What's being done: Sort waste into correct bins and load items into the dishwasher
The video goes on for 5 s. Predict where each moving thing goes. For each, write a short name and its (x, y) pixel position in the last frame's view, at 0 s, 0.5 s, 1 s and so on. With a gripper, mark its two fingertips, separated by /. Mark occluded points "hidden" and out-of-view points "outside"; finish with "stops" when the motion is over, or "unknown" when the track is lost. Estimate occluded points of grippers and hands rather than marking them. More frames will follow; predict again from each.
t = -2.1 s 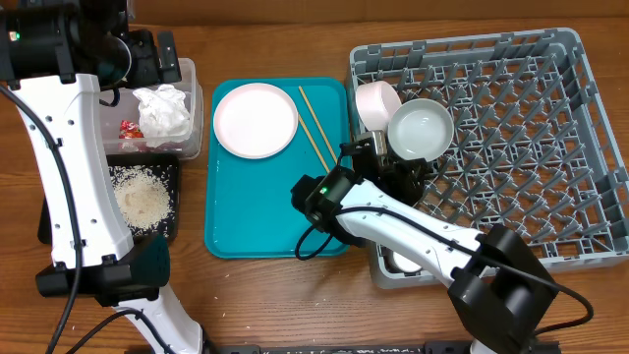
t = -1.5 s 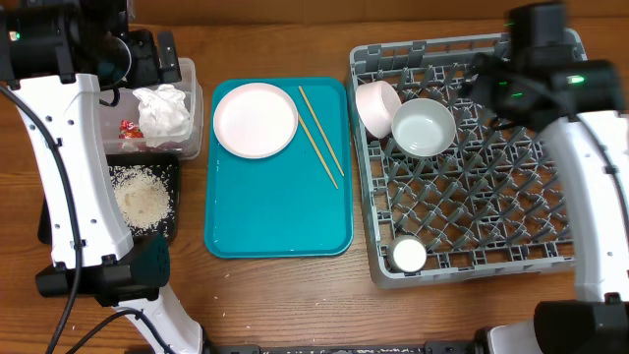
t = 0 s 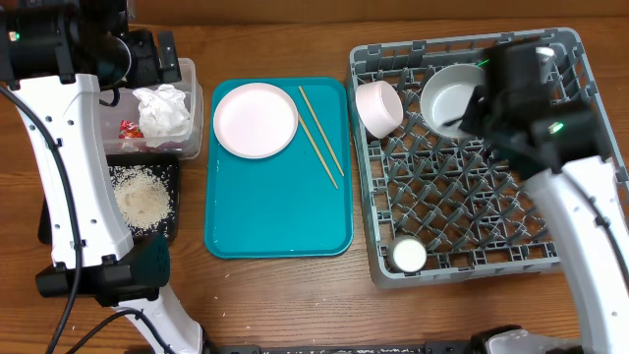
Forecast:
grey-white bowl: (455, 100) hidden (432, 140) (437, 146) (425, 150) (411, 155) (399, 163) (395, 167) hidden (392, 170) (392, 170)
pink plate: (255, 120) (255, 120) (255, 120) (255, 120) (255, 120) (255, 120) (255, 120) (255, 120) (255, 120) (255, 120) (252, 141)
robot's right gripper: (500, 119)/(500, 119) (459, 148)/(459, 148) (448, 139)/(448, 139) (451, 133)/(451, 133) (433, 134)/(433, 134) (421, 136)/(421, 136) (394, 169)/(413, 149) (330, 122)/(375, 101) (267, 112)/(295, 110) (282, 144)/(300, 146) (299, 157)/(300, 157)

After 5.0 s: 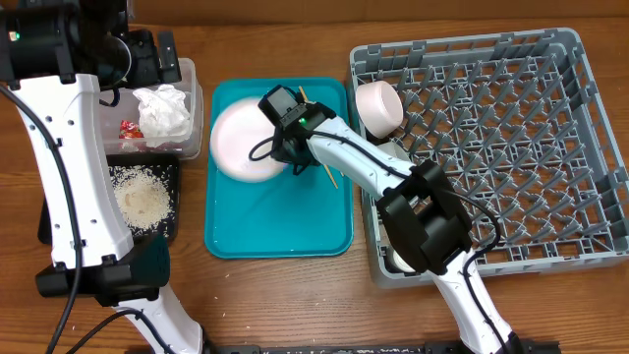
pink plate: (251, 140) (282, 139) (352, 65) (464, 49) (438, 77) (434, 88) (433, 94) (434, 93) stops
robot's right gripper: (297, 156)/(300, 156) (314, 145)/(314, 145) (422, 55)/(423, 55) (524, 34)/(524, 34) (489, 62)/(489, 62) (475, 65)/(484, 63) (446, 71)/(488, 61) (394, 47)/(450, 42) (296, 114)/(336, 99) (302, 140)/(326, 128) (304, 151)/(321, 142)

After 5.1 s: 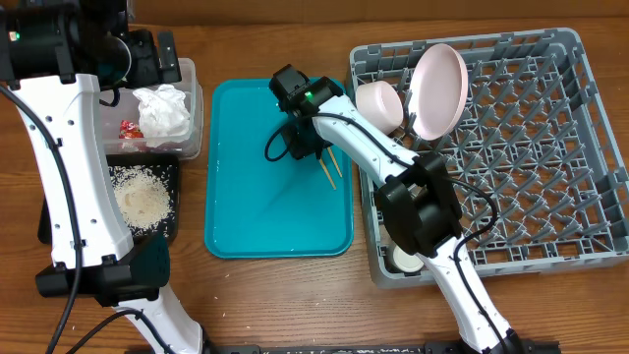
wooden chopstick: (313, 144) (307, 151) (324, 146) (342, 129) (426, 179) (449, 205) (443, 212) (429, 218) stops
robot's right gripper: (304, 152)/(319, 145) (313, 158)/(314, 158) (320, 148)/(320, 148) (339, 133)/(340, 133) (440, 182)/(440, 182) (457, 202)/(458, 202) (448, 203)/(464, 200) (391, 133)/(416, 130) (332, 133)/(356, 126) (320, 153)/(339, 141) (318, 161)/(335, 151)

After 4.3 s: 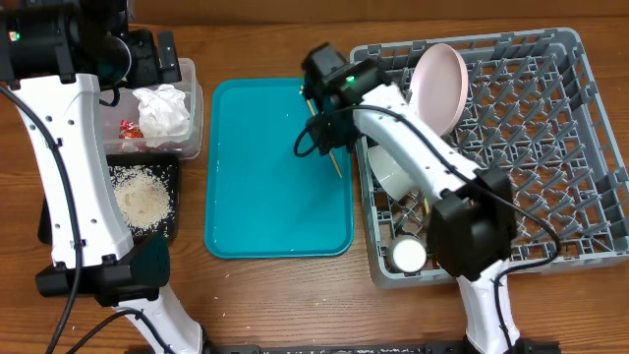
wooden chopstick: (321, 131) (318, 136) (314, 141) (311, 146) (354, 146) (398, 146) (432, 152) (429, 177) (427, 203) stops
robot's right gripper: (325, 147)/(347, 135) (318, 155)/(336, 144) (320, 160)/(333, 153) (326, 169)/(327, 169) (320, 126)/(321, 126) (346, 120)/(346, 120) (443, 205)/(443, 205) (439, 232)/(462, 234) (423, 166)/(480, 171) (456, 140)/(516, 142) (458, 146)/(519, 126)

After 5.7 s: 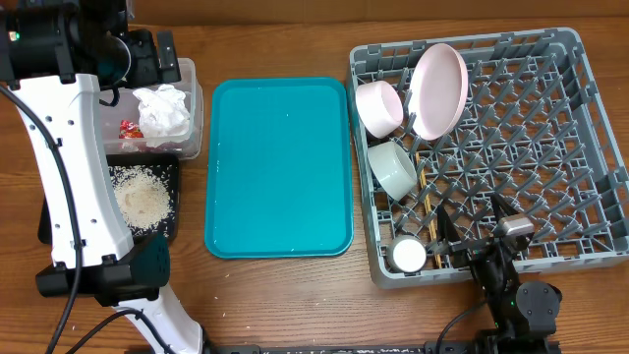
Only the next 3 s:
robot's left gripper: (117, 78)/(176, 66) (117, 78)/(176, 66) (113, 47)/(172, 34) (156, 113)/(216, 121) (178, 195)/(233, 204) (184, 204)/(237, 213) (184, 204)/(237, 213)

